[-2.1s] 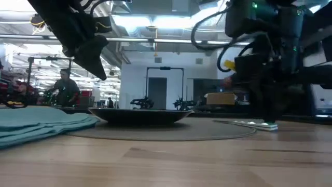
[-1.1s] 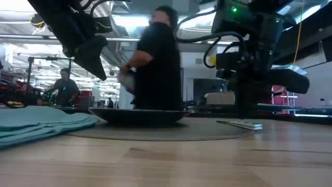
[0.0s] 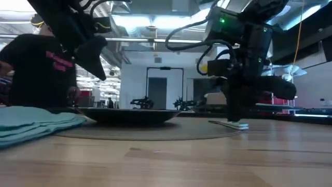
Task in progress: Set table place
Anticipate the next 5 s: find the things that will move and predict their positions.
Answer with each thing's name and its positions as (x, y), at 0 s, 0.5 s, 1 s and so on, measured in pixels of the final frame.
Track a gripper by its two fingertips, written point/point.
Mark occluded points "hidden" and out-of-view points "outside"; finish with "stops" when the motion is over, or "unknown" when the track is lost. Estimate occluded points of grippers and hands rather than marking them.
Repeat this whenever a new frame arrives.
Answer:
knife with green and white handle: (231, 125) (231, 125) (227, 125) (221, 125) (218, 125) (219, 125) (220, 125) (220, 125) (219, 125) (214, 125) (211, 124)
dark plate: (130, 116) (130, 116) (130, 115) (131, 113) (134, 112) (139, 114) (145, 116) (146, 116) (146, 116) (141, 116) (138, 116)
round grey placemat: (144, 128) (144, 128) (146, 128) (149, 128) (153, 128) (159, 128) (166, 128) (167, 128) (167, 128) (161, 128) (158, 128)
teal cloth napkin: (31, 124) (31, 124) (32, 124) (33, 124) (34, 124) (38, 124) (41, 125) (41, 125) (41, 125) (39, 125) (37, 125)
left gripper: (103, 80)/(106, 78) (89, 98)/(93, 97) (84, 107)/(89, 105) (81, 113)/(87, 111) (81, 116)/(87, 115) (85, 116)/(91, 115) (89, 115)/(94, 114) stops
right gripper: (233, 123)/(229, 121) (233, 123)/(229, 121) (231, 123)/(227, 121) (228, 123)/(224, 122) (226, 123)/(222, 122) (224, 123)/(220, 122) (222, 123)/(219, 121) (223, 123)/(220, 121) (224, 123)/(221, 121) (221, 124)/(217, 122) (212, 122)/(209, 120)

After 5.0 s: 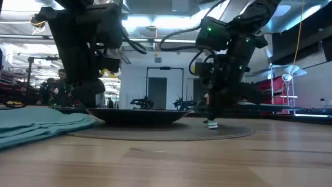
knife with green and white handle: (211, 124) (211, 124) (211, 124) (211, 124) (212, 124) (208, 124) (208, 124) (221, 125) (250, 124) (261, 124) (261, 124)
dark plate: (138, 116) (138, 116) (138, 116) (138, 116) (138, 116) (132, 116) (133, 116) (147, 117) (176, 117) (187, 117) (188, 117)
round grey placemat: (158, 128) (158, 128) (158, 128) (158, 128) (158, 128) (153, 128) (152, 129) (167, 129) (199, 128) (212, 128) (213, 128)
left gripper: (90, 115)/(95, 114) (90, 115)/(95, 114) (90, 115)/(95, 114) (90, 115)/(95, 114) (90, 115)/(95, 114) (89, 115)/(93, 114) (84, 114)/(89, 113) (81, 112)/(86, 112) (81, 112)/(86, 111) (87, 113)/(92, 112) (100, 116)/(104, 115)
right gripper: (212, 122)/(209, 120) (218, 123)/(214, 122) (212, 121)/(208, 120) (213, 122)/(210, 120) (213, 122)/(209, 120) (206, 121)/(202, 119) (209, 121)/(205, 119) (229, 123)/(225, 122) (252, 121)/(248, 119) (259, 104)/(255, 102) (258, 105)/(254, 103)

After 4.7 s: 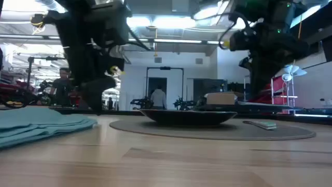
knife with green and white handle: (261, 124) (261, 124) (261, 124) (261, 124) (261, 124) (261, 124) (257, 123) stops
right gripper: (255, 99)/(251, 97) (260, 109)/(255, 106) (259, 114)/(260, 112) (258, 119)/(265, 118) (257, 125)/(269, 123) (254, 126)/(261, 122) (249, 122)/(253, 120) (247, 121)/(247, 119) (245, 121)/(243, 119) (245, 122)/(248, 121) (246, 122)/(249, 121)

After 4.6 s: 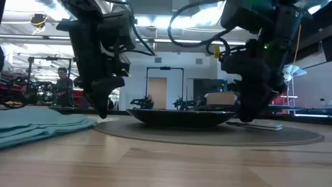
knife with green and white handle: (254, 125) (255, 125) (256, 125) (257, 125) (257, 125) (257, 125) (254, 124) (248, 124) (241, 124) stops
dark plate: (182, 118) (182, 118) (182, 118) (182, 118) (182, 118) (182, 118) (180, 118) (177, 118) (174, 118) stops
round grey placemat: (209, 132) (208, 132) (208, 132) (208, 132) (208, 132) (208, 132) (206, 132) (202, 132) (198, 131) stops
right gripper: (245, 123)/(249, 121) (246, 122)/(249, 121) (246, 122)/(249, 121) (248, 121)/(250, 120) (258, 117)/(260, 115) (266, 126)/(268, 123) (266, 128)/(269, 125) (259, 122)/(263, 120) (251, 113)/(253, 111) (251, 113)/(254, 111) (259, 131)/(262, 127)

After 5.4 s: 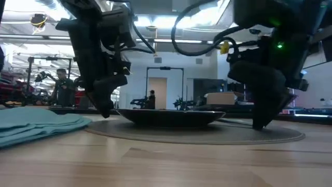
knife with green and white handle: (237, 123) (241, 120) (234, 112) (228, 118) (227, 126) (227, 126) (227, 126) (226, 125) (222, 125) (218, 125) (217, 124)
dark plate: (171, 118) (171, 118) (162, 118) (157, 118) (157, 118) (157, 118) (157, 118) (156, 118) (153, 118) (150, 117) (149, 117)
round grey placemat: (195, 131) (197, 132) (187, 133) (179, 133) (179, 133) (179, 133) (178, 133) (177, 133) (172, 132) (168, 132) (168, 131)
right gripper: (256, 130)/(262, 128) (259, 125)/(270, 123) (254, 111)/(264, 108) (255, 107)/(263, 105) (238, 115)/(244, 113) (217, 121)/(220, 119) (221, 122)/(224, 120) (227, 119)/(231, 117) (218, 119)/(221, 117) (208, 119)/(211, 117) (198, 118)/(202, 116)

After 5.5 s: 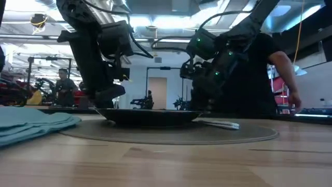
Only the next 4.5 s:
knife with green and white handle: (218, 124) (218, 124) (211, 124) (208, 125) (206, 125) (203, 125) (200, 125) (201, 125) (211, 125) (217, 125)
dark plate: (149, 117) (149, 117) (150, 117) (150, 117) (147, 117) (142, 117) (140, 117) (141, 117) (150, 117) (155, 117)
round grey placemat: (168, 131) (168, 131) (168, 131) (169, 131) (167, 131) (164, 131) (162, 131) (163, 131) (173, 131) (178, 131)
left gripper: (108, 120)/(112, 119) (108, 120)/(112, 119) (108, 120)/(112, 119) (108, 120)/(112, 119) (108, 120)/(112, 119) (108, 120)/(112, 119) (107, 120)/(112, 119) (107, 120)/(112, 119) (103, 119)/(107, 118) (101, 118)/(104, 117)
right gripper: (189, 116)/(192, 115) (184, 117)/(187, 116) (193, 118)/(196, 117) (201, 118)/(205, 117) (200, 117)/(204, 116) (202, 113)/(206, 112) (210, 108)/(214, 107) (237, 128)/(234, 125) (242, 120)/(238, 118) (244, 116)/(241, 113)

